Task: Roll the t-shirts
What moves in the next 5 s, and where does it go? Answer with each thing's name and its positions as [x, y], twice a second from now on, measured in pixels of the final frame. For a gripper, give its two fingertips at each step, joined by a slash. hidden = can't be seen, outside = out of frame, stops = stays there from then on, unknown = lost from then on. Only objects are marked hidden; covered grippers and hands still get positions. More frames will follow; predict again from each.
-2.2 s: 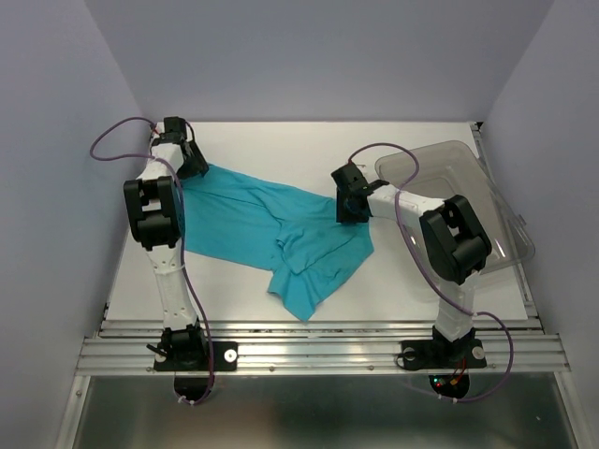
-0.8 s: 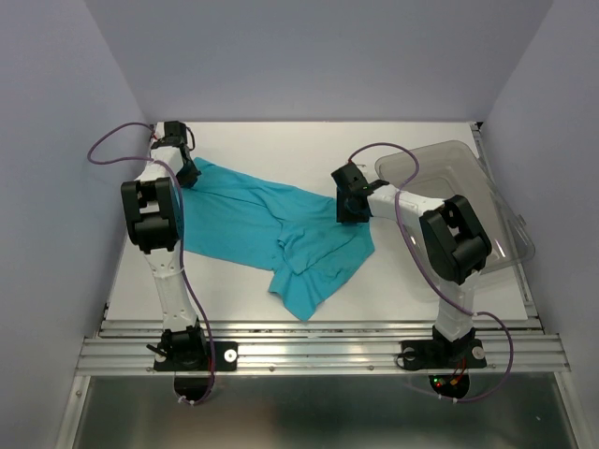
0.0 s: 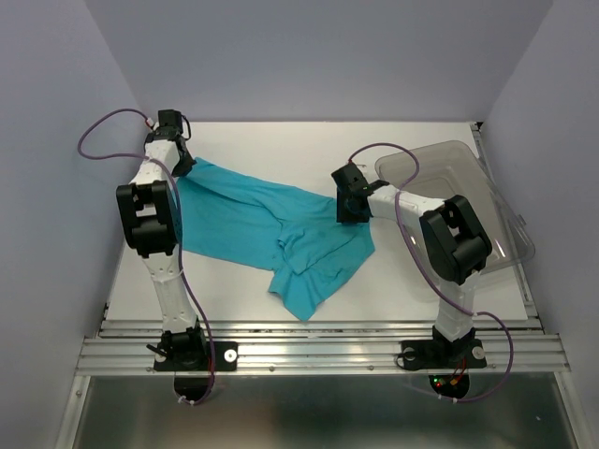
teal t-shirt: [270, 231] [271, 231] [271, 231] [271, 231] [270, 222] [274, 210] [278, 203] stops
robot's left gripper: [184, 175]/[184, 175] [183, 178]/[183, 178] [176, 189]/[190, 183] [193, 172]/[204, 167] [198, 180]/[209, 175] [200, 170]/[211, 166] [187, 153]/[200, 147] [183, 215]/[197, 208] [164, 238]/[180, 226] [174, 237]/[179, 233] [177, 230]/[177, 230]
robot's right gripper: [345, 219]/[357, 219] [347, 219]/[359, 219] [347, 219]/[361, 219] [338, 208]/[353, 208] [334, 201]/[349, 200] [339, 175]/[352, 174] [338, 175]/[355, 174] [323, 211]/[341, 208] [334, 230]/[352, 229] [338, 239]/[357, 237] [344, 261]/[362, 263]

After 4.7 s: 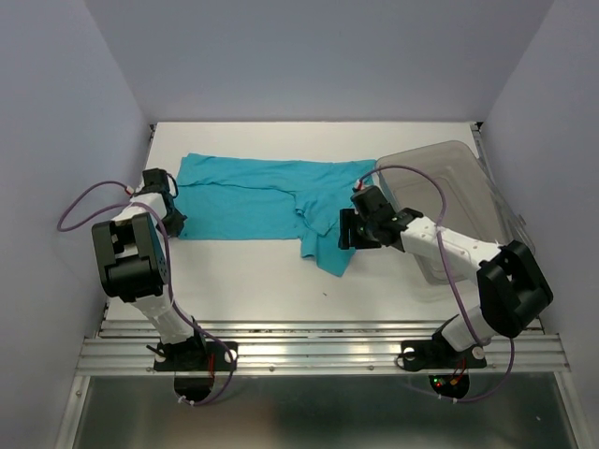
teal t-shirt: [278, 203] [278, 203] [278, 201] [277, 196] [277, 191] [276, 187] stops
robot's left gripper: [177, 234]/[177, 234] [176, 225]/[176, 225] [176, 224]/[176, 224] [171, 207]/[171, 207] [175, 204]/[175, 204] [179, 199]/[179, 199] [180, 193]/[180, 193] [175, 186]/[191, 174] [187, 185]/[205, 175] [201, 207]/[214, 200] [202, 201]/[218, 192]
robot's right gripper: [340, 245]/[358, 244] [338, 267]/[356, 269] [339, 263]/[339, 263] [347, 216]/[347, 216] [355, 187]/[355, 187] [356, 174]/[356, 174] [353, 164]/[353, 164] [351, 164]/[363, 165] [339, 194]/[350, 196] [328, 194]/[339, 197] [314, 194]/[325, 196]

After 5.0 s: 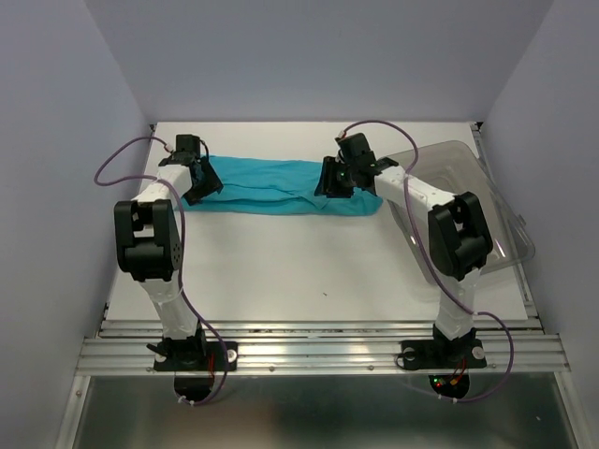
robot's left gripper: [202, 201]/[218, 192] [198, 203]/[216, 193] [198, 193]/[215, 183] [195, 179]/[210, 169] [189, 174]/[205, 164] [190, 180]/[206, 170] [190, 180]/[206, 170] [192, 181]/[208, 171] [199, 181]/[216, 172] [200, 182]/[216, 173] [200, 186]/[217, 177]
robot's right gripper: [314, 194]/[325, 196] [315, 194]/[328, 196] [316, 194]/[328, 196] [314, 193]/[330, 196] [312, 201]/[327, 206] [314, 199]/[319, 200] [314, 188]/[315, 188] [306, 175]/[307, 175] [300, 163]/[312, 167] [313, 187]/[316, 188] [306, 192]/[307, 192]

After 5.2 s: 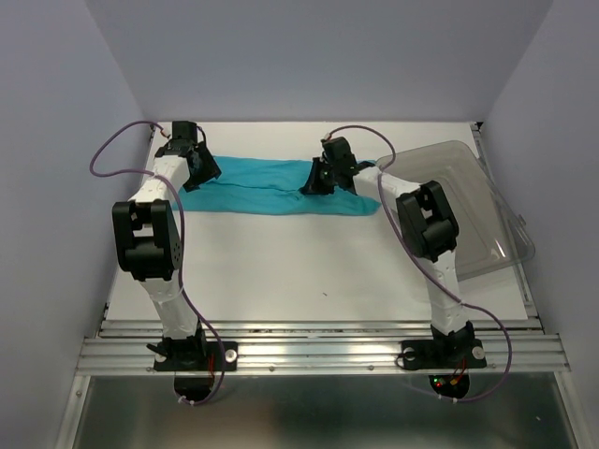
robot's left gripper: [200, 187]/[217, 177] [199, 188]/[216, 178] [200, 187]/[216, 178] [201, 188]/[217, 178] [202, 188]/[219, 178] [221, 185]/[237, 177] [221, 192]/[237, 184] [217, 193]/[233, 185] [209, 197]/[225, 189] [207, 197]/[223, 188] [205, 184]/[221, 176]
robot's right gripper: [302, 192]/[303, 192] [293, 182]/[294, 182] [302, 182]/[303, 182] [292, 190]/[293, 190] [297, 193]/[298, 193] [338, 172]/[345, 174] [348, 188]/[359, 189] [356, 193]/[364, 194] [366, 195]/[366, 195] [364, 196]/[370, 197] [342, 183]/[348, 184]

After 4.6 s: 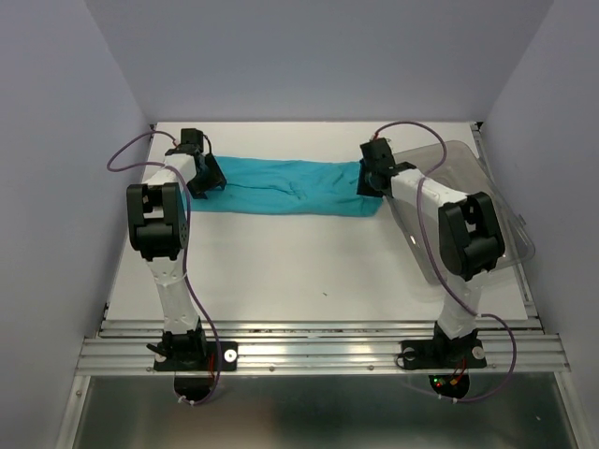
teal t-shirt: [277, 187] [277, 187] [275, 189] [265, 198] [261, 201] [261, 201] [264, 203] [281, 210] [292, 217] [283, 227] [276, 235]
robot's left gripper: [207, 197]/[223, 188] [205, 183]/[221, 174] [203, 182]/[218, 174] [209, 237]/[226, 229] [208, 201]/[227, 193] [192, 220]/[210, 210] [194, 218]/[212, 208] [199, 215]/[216, 204] [207, 214]/[224, 204] [208, 213]/[225, 204] [217, 211]/[234, 202]
robot's right gripper: [362, 191]/[368, 192] [342, 189]/[348, 190] [342, 196]/[348, 196] [321, 161]/[329, 160] [312, 160]/[322, 159] [270, 208]/[278, 206] [273, 218]/[281, 217] [323, 207]/[332, 207] [311, 162]/[322, 163] [291, 167]/[302, 169] [264, 194]/[273, 193]

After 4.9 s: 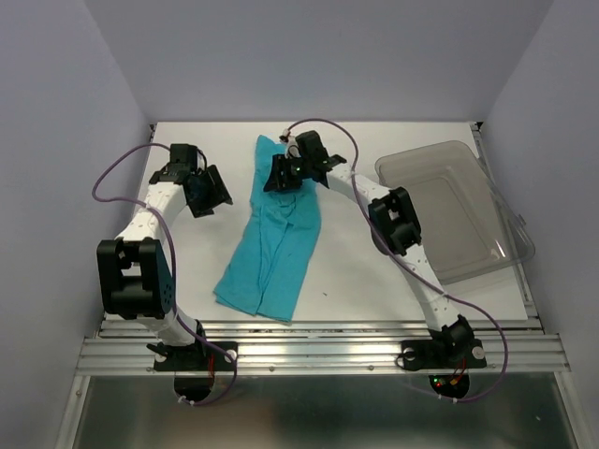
teal t-shirt: [276, 235] [275, 235] [274, 235] [280, 230] [289, 223] [303, 216] [308, 212] [306, 214] [303, 216] [305, 226] [306, 228]
robot's left gripper: [214, 211]/[232, 202] [244, 184]/[261, 176] [267, 163]/[281, 155] [268, 176]/[283, 168] [276, 163]/[289, 155] [277, 157]/[289, 148] [259, 142]/[274, 134] [253, 240]/[268, 233] [241, 256]/[256, 246] [263, 288]/[278, 280] [287, 308]/[302, 300]
robot's right gripper: [265, 191]/[274, 190] [287, 172]/[298, 170] [289, 240]/[300, 240] [291, 241]/[303, 241] [307, 231]/[320, 230] [326, 217]/[339, 214] [336, 224]/[350, 222] [307, 262]/[320, 258] [283, 284]/[295, 280] [299, 293]/[312, 287] [344, 271]/[359, 270]

